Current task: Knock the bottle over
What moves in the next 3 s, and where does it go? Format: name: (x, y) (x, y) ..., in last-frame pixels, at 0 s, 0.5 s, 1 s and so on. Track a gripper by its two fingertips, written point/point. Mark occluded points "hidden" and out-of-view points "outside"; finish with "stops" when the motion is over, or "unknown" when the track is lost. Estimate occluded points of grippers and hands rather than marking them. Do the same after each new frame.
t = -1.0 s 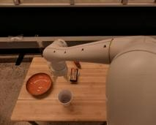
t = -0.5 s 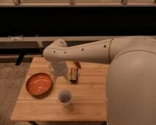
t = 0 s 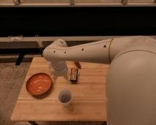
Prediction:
robot's right gripper: (54, 82)/(70, 81) (54, 82)/(70, 81) (54, 82)/(70, 81) (55, 78)/(70, 77) (58, 66)/(71, 66) (54, 62)/(67, 61) (53, 60)/(65, 58)

